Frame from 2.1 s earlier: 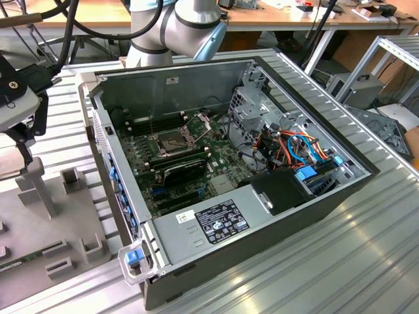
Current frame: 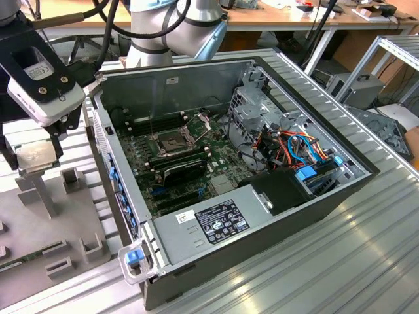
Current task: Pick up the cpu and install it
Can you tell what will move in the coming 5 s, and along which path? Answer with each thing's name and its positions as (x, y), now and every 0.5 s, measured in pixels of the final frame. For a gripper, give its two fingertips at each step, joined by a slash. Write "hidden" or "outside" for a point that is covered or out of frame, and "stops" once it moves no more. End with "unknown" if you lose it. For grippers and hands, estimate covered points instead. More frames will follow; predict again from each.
square silver CPU: (37, 157) (45, 155) (54, 152) (63, 150) (69, 149) (70, 149) (72, 149) (75, 148) (79, 147) (85, 146) (89, 145)
gripper: (58, 154)/(19, 164) (64, 152)/(27, 162) (74, 150)/(37, 159) (81, 148)/(45, 158) (87, 147)/(52, 156) (89, 147)/(54, 156) (89, 147)/(54, 156) (91, 146)/(56, 155) (97, 145)/(63, 154) (102, 144)/(69, 152) (107, 143)/(74, 151)

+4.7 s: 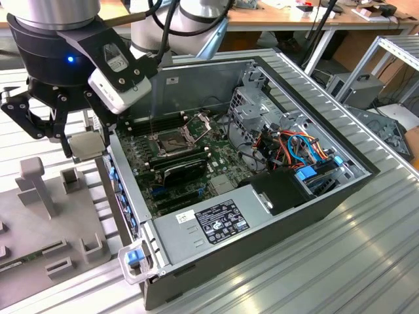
square silver CPU: (88, 146) (91, 145) (92, 145) (92, 145) (95, 144) (98, 143) (105, 142) (112, 140) (119, 139) (125, 137) (130, 136)
gripper: (104, 143)/(71, 152) (109, 142)/(76, 151) (109, 142)/(76, 151) (109, 142)/(76, 151) (111, 142)/(78, 150) (115, 141)/(83, 149) (120, 140)/(88, 148) (127, 138)/(96, 146) (134, 137)/(104, 145) (140, 135)/(111, 143) (145, 134)/(116, 142)

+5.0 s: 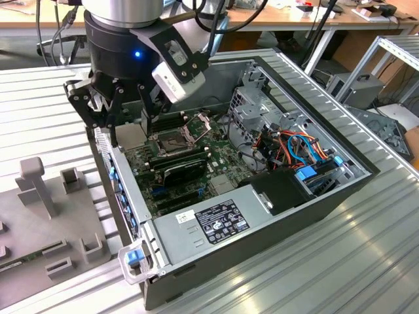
square silver CPU: (130, 136) (134, 135) (134, 135) (135, 135) (140, 134) (146, 133) (151, 132) (157, 131) (162, 130) (167, 129) (171, 128)
gripper: (145, 134)/(116, 142) (148, 134)/(119, 141) (148, 134)/(119, 141) (148, 134)/(119, 141) (152, 133)/(124, 140) (157, 132)/(129, 139) (163, 130)/(136, 137) (169, 129)/(143, 136) (174, 128)/(148, 135) (179, 127)/(154, 133) (184, 126)/(159, 132)

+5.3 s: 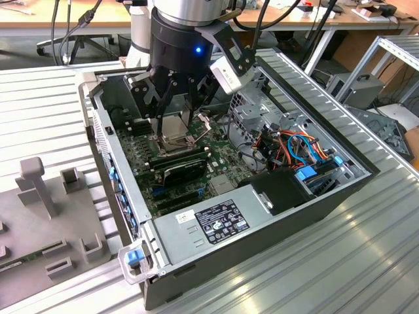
square silver CPU: (174, 127) (175, 127) (176, 126) (179, 126) (185, 125) (188, 124) (191, 124) (191, 123) (190, 122) (189, 121) (187, 119)
gripper: (184, 126)/(159, 132) (184, 126)/(159, 132) (185, 125)/(160, 132) (190, 124)/(165, 131) (193, 124)/(169, 130) (198, 123)/(174, 129) (199, 122)/(176, 129) (199, 122)/(176, 128) (199, 121)/(175, 127) stops

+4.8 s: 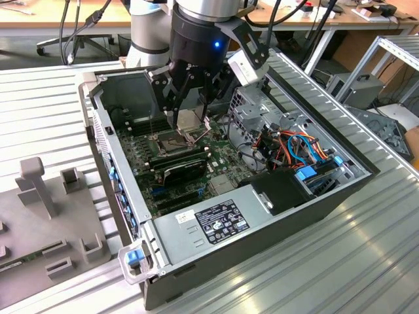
square silver CPU: (189, 120) (186, 116) (186, 116) (188, 115) (189, 113) (191, 111) (193, 109) (194, 108) stops
gripper: (197, 119)/(174, 125) (197, 118)/(173, 124) (195, 115)/(172, 121) (196, 113)/(173, 119) (198, 111)/(175, 117) (200, 109)/(177, 115) (201, 108)/(179, 113) (202, 106)/(181, 111) stops

